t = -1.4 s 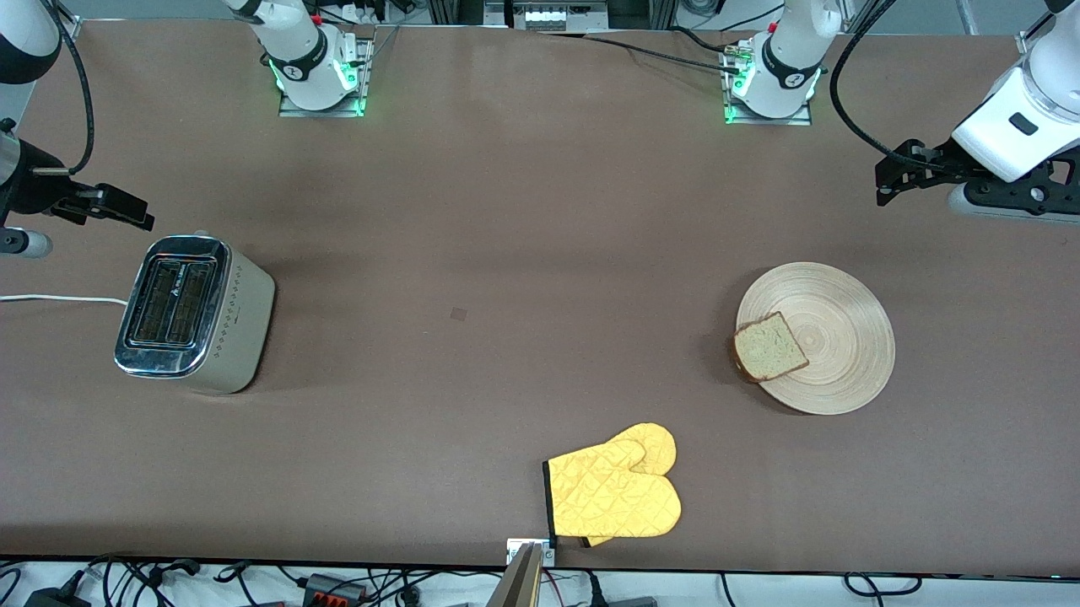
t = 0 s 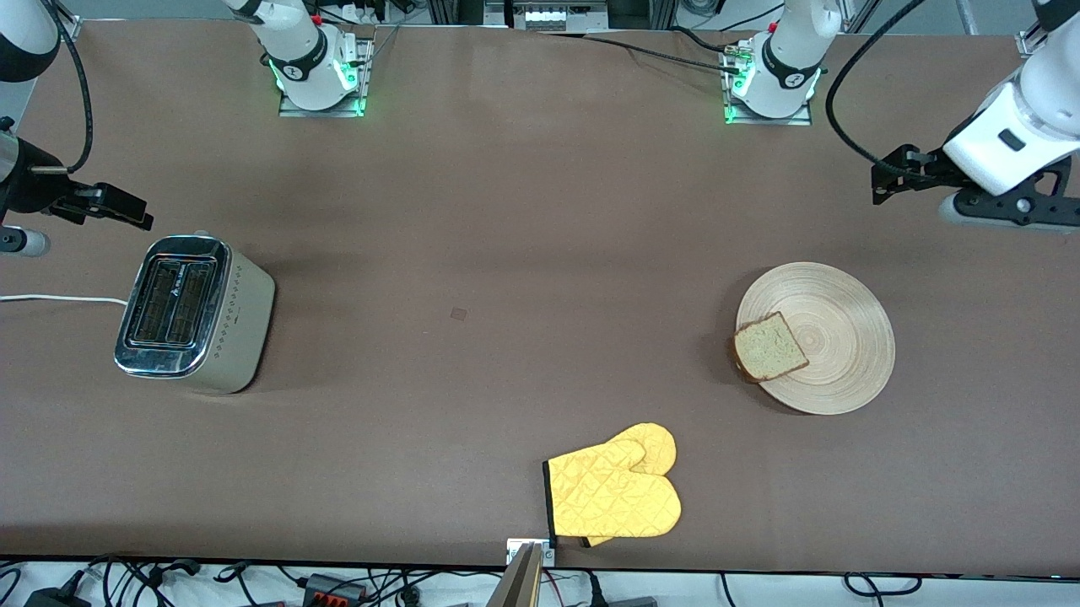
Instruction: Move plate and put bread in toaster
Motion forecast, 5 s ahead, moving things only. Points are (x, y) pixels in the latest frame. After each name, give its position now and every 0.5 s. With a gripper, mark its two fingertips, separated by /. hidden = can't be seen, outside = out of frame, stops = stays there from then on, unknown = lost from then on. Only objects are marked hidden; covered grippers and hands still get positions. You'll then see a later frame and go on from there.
slice of bread: (769, 347) (769, 347) (769, 347) (769, 347) (769, 347) (769, 347) (769, 347) (769, 347) (766, 344) (753, 330) (738, 315)
robot's left gripper: (877, 199)/(948, 205) (893, 208)/(958, 210) (922, 209)/(980, 210) (938, 242)/(962, 238) (928, 275)/(925, 277) (921, 297)/(917, 308) (905, 304)/(902, 315) (891, 313)/(892, 323) (864, 319)/(864, 323) (864, 321)/(864, 322) (846, 317)/(846, 318)
robot's right gripper: (89, 217)/(149, 224) (89, 217)/(149, 224) (90, 218)/(149, 224) (93, 220)/(152, 227) (92, 220)/(151, 227) (90, 223)/(149, 229) (81, 236)/(142, 242) (83, 237)/(143, 243) (88, 241)/(148, 246) (90, 242)/(151, 247) (98, 245)/(157, 251)

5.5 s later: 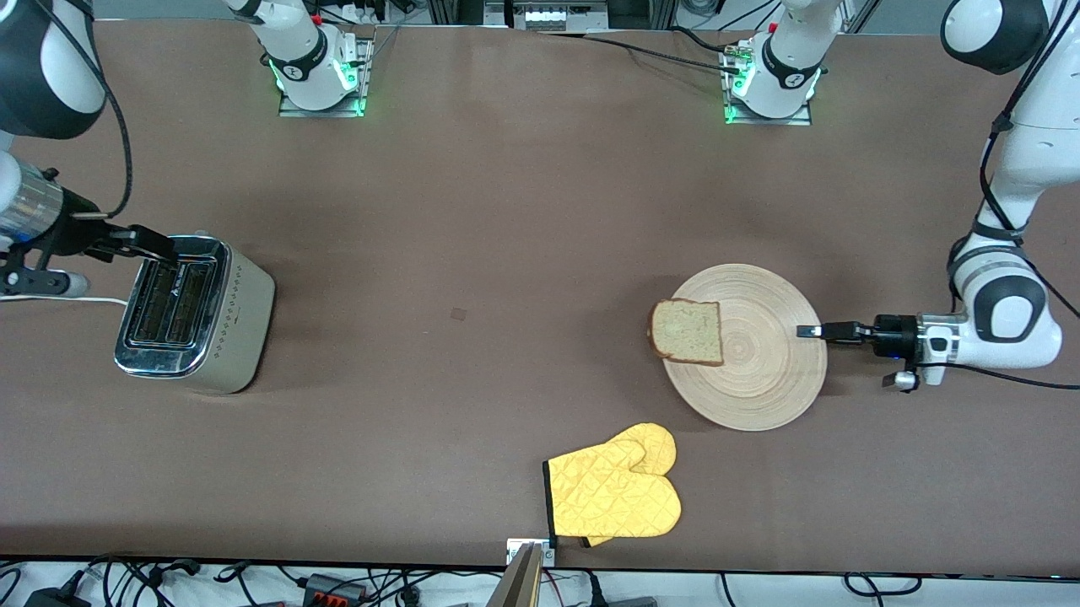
round wooden plate: (744, 347) (681, 340) (621, 334) (594, 334) stops
slice of bread: (687, 330) (623, 327) (564, 324) (539, 325) (537, 325) (537, 325) (537, 325) (537, 325) (537, 325) (542, 330) (499, 335)
robot's left gripper: (795, 332)/(795, 332) (730, 325)/(730, 325) (672, 314)/(673, 315) (643, 313)/(644, 314) (651, 316)/(658, 320) (691, 319)/(701, 330) (775, 305)/(789, 323) (811, 297)/(842, 312) (811, 296)/(865, 307) (856, 265)/(925, 275) (880, 231)/(952, 243)
robot's right gripper: (118, 255)/(176, 260) (190, 275)/(245, 277) (271, 299)/(321, 297) (296, 306)/(345, 303) (334, 306)/(379, 304) (399, 321)/(439, 322) (472, 313)/(507, 318) (484, 323)/(517, 331) (497, 329)/(522, 335) (516, 336)/(520, 337) (473, 342)/(478, 342)

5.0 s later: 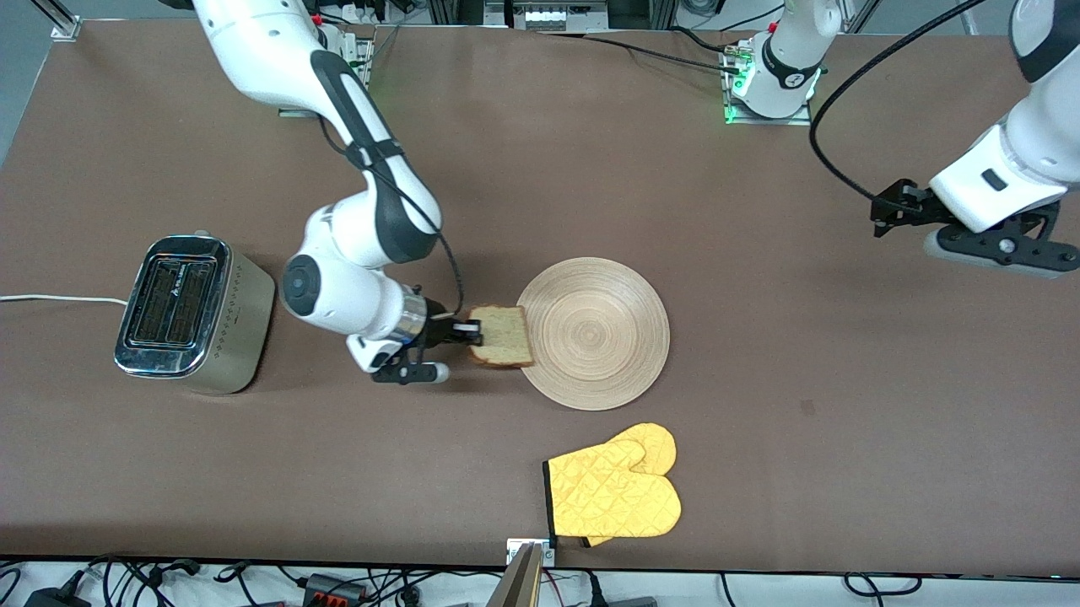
slice of bread: (501, 336) (346, 307) (211, 286) (159, 283) (155, 288) (164, 298) (171, 301) (179, 300) (186, 299) stops
robot's left gripper: (879, 231)/(951, 244) (895, 232)/(964, 241) (880, 208)/(951, 218) stops
robot's right gripper: (475, 342)/(479, 342) (312, 313)/(317, 313) (180, 290)/(186, 290) (118, 276)/(124, 277) (132, 293)/(139, 294) (139, 303)/(146, 303) (154, 304)/(160, 304) (146, 296)/(179, 300) (104, 285)/(168, 292) (102, 288)/(167, 294) (116, 295)/(178, 298)

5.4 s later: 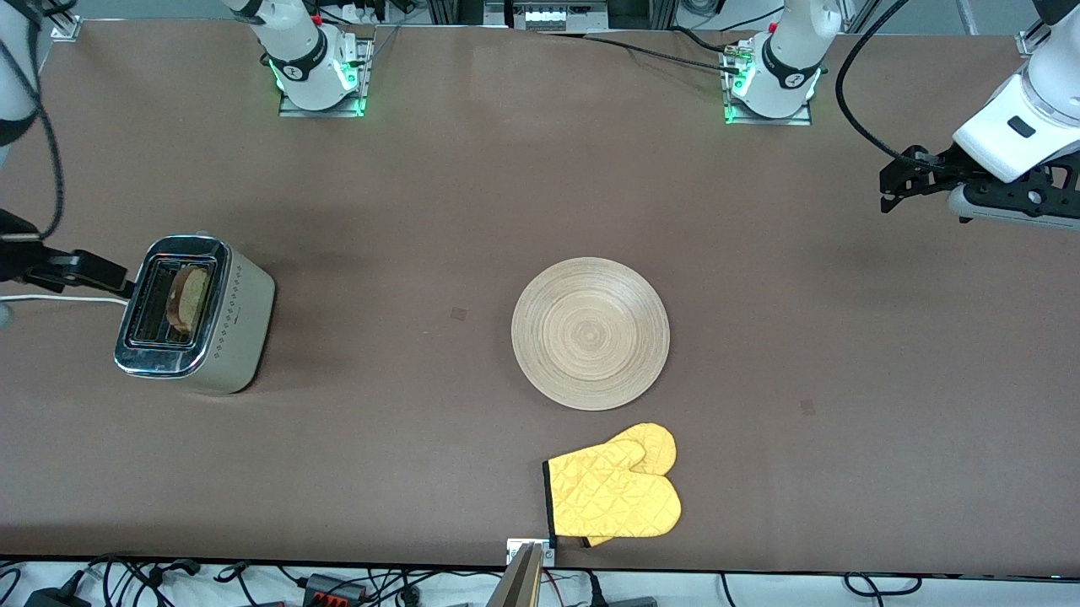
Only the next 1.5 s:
robot's right gripper: (71, 285)/(132, 291) (61, 278)/(124, 284) (87, 254)/(147, 259) (89, 220)/(149, 225)

